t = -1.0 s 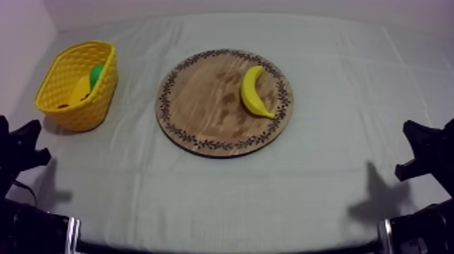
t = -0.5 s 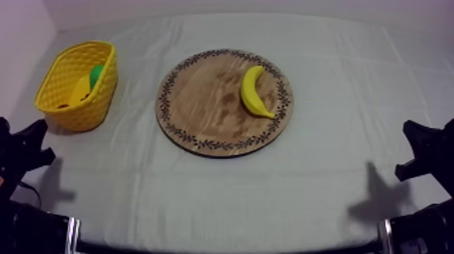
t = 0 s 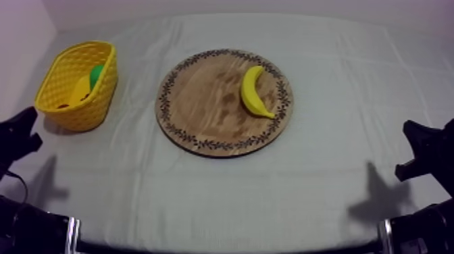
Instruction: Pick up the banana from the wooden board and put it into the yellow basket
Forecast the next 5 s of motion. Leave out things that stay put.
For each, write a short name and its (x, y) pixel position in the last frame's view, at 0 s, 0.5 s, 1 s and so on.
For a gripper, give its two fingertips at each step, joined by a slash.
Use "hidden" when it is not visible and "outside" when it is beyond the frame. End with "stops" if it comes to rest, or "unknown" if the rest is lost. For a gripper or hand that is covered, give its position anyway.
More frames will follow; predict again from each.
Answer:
robot's left gripper: (32, 110)/(32, 110) (14, 52)/(14, 52) outside outside outside (228, 20)/(229, 20) (221, 42)/(252, 42) (213, 57)/(254, 60) (220, 70)/(260, 76) (228, 77)/(264, 84) (231, 82)/(259, 87)

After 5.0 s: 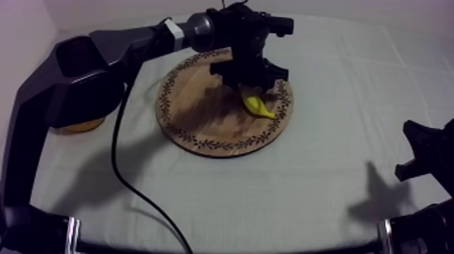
yellow banana: (252, 93) (250, 92) (198, 50) (147, 9) (67, 33) (60, 70) (72, 79) (81, 85) stops
robot's left gripper: (231, 82)/(259, 87) (236, 78)/(251, 82) (217, 40)/(234, 43) outside (59, 28)/(74, 26) (54, 65)/(68, 64) (44, 60)/(75, 56) (42, 41)/(62, 36) (31, 33)/(31, 33) (32, 97)/(32, 97) (43, 125)/(43, 125)

